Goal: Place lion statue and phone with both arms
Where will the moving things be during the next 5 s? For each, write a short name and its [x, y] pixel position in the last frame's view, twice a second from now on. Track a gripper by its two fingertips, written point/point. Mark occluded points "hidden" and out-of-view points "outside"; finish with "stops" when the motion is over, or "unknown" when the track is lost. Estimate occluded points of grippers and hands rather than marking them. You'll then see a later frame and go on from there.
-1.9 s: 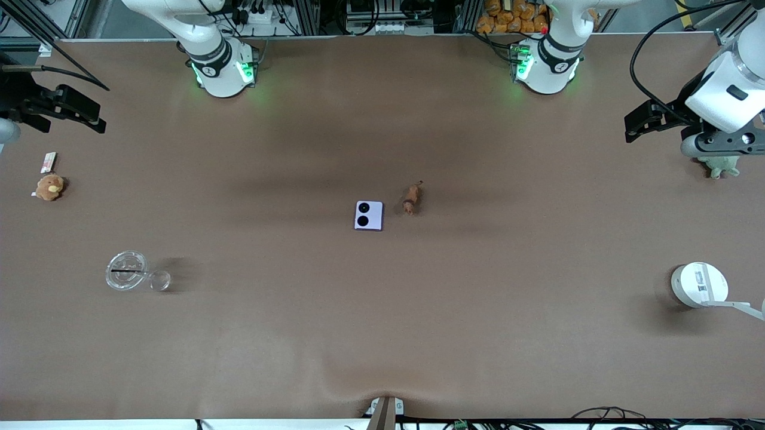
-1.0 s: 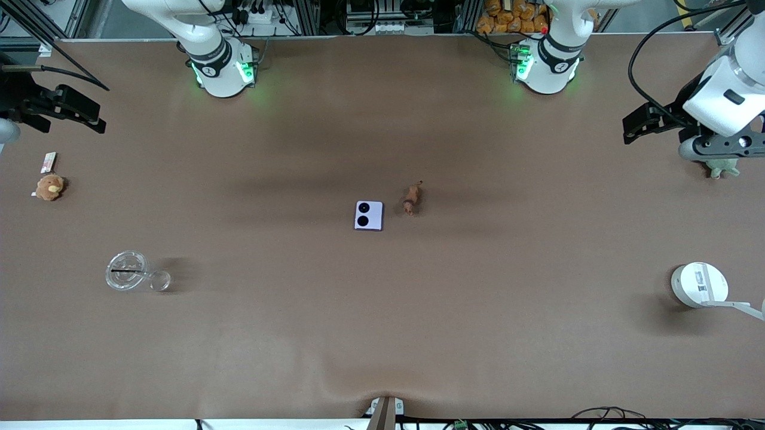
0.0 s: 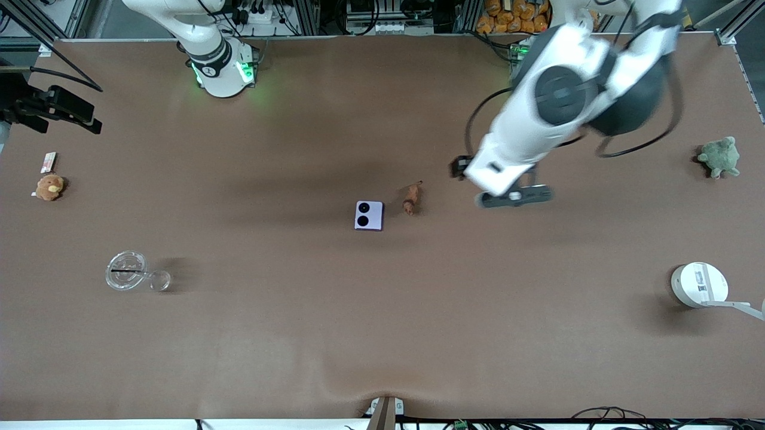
brown lion statue: [412, 198] hidden hidden hidden hidden hidden hidden [551, 228] [636, 245] [657, 262] [649, 279]
robot's left gripper: [461, 177]/[502, 172] [404, 195]/[439, 189] [389, 198]/[421, 195] [395, 201]/[425, 200] [401, 202]/[421, 201] [405, 204]/[417, 203] [446, 227]/[460, 224] [553, 250]/[568, 244] [642, 257]/[659, 253] [653, 280]/[669, 278] [646, 289]/[661, 289]
robot's right gripper: [49, 128]/[99, 129] [51, 129]/[100, 130] [73, 150]/[118, 151] [95, 170]/[138, 171] [131, 170]/[173, 171] [157, 179]/[197, 181] [205, 191]/[245, 195] [268, 207]/[305, 211] [318, 212]/[352, 218] [338, 218]/[371, 221] [348, 218]/[380, 219]

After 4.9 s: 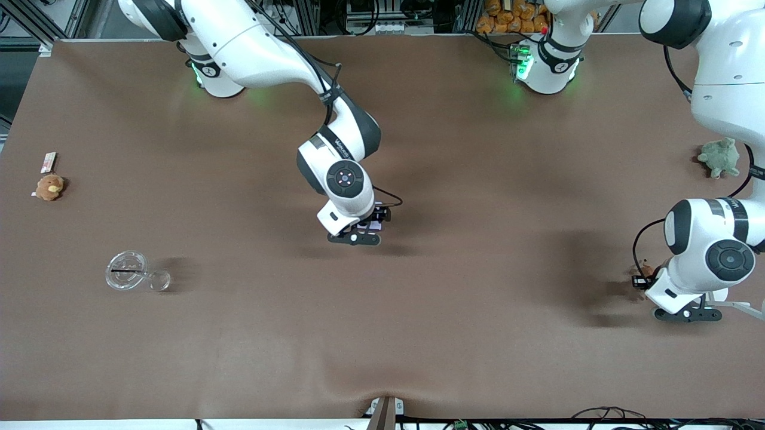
lavender flip phone: [369, 215] [369, 215] [369, 215] [369, 215] [369, 215] [367, 220] [349, 239] [302, 258] [249, 274] [220, 281] [202, 284]
robot's left gripper: [645, 288]/[660, 288] [647, 291]/[662, 291] [645, 293]/[660, 292] [641, 293]/[665, 292] [637, 293]/[674, 292] [652, 295]/[693, 293] [662, 257]/[707, 254] [633, 212]/[680, 211] [629, 166]/[680, 167] [642, 149]/[694, 153] [645, 121]/[699, 125]
robot's right gripper: [347, 218]/[379, 220] [351, 217]/[381, 218] [351, 217]/[382, 218] [353, 218]/[383, 219] [356, 219]/[381, 219] [354, 222]/[380, 223] [338, 237]/[365, 241] [287, 258]/[314, 262] [233, 277]/[261, 281] [200, 286]/[226, 288] [186, 288]/[213, 289]

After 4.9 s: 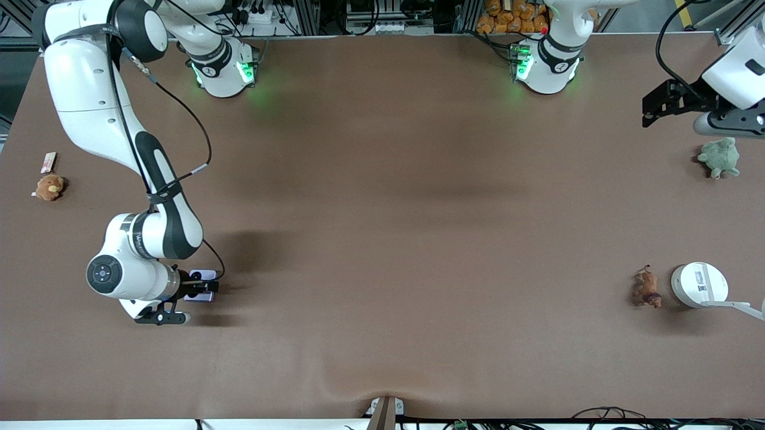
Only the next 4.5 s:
robot's right gripper: [187, 289]/[214, 289] [187, 288]/[213, 288] [186, 288]/[217, 287] [178, 286]/[210, 285] [154, 293]/[190, 291] [107, 278]/[150, 275] [48, 222]/[98, 220] [27, 143]/[79, 142] [44, 128]/[91, 133] [38, 129]/[86, 135]

